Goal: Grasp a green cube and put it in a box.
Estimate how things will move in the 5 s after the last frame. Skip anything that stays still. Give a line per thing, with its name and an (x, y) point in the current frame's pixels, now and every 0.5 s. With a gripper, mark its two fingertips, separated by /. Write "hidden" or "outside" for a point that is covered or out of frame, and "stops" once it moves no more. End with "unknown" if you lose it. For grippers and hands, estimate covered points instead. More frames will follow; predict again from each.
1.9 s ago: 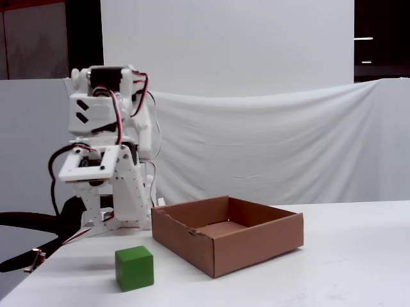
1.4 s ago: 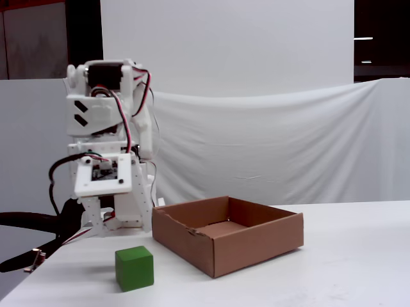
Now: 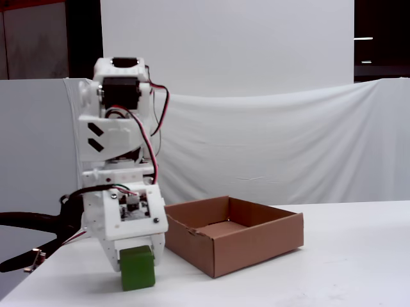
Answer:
green cube: (137, 268) (135, 230) (165, 219) (195, 208) (204, 218) (208, 223) (210, 225) (208, 232) stops
gripper: (125, 283)/(122, 287) (123, 244)/(120, 246) (169, 192)/(169, 192) (193, 208)/(196, 209) (200, 225)/(204, 227) (204, 231)/(207, 233) (206, 234)/(210, 236) (207, 235)/(214, 239) (173, 206)/(175, 205) (114, 218)/(105, 218) (113, 241)/(102, 243)

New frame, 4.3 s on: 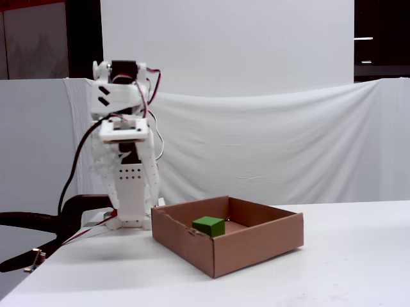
gripper: (126, 210)/(120, 209) (113, 233)/(103, 234) (109, 242)/(98, 243) stops

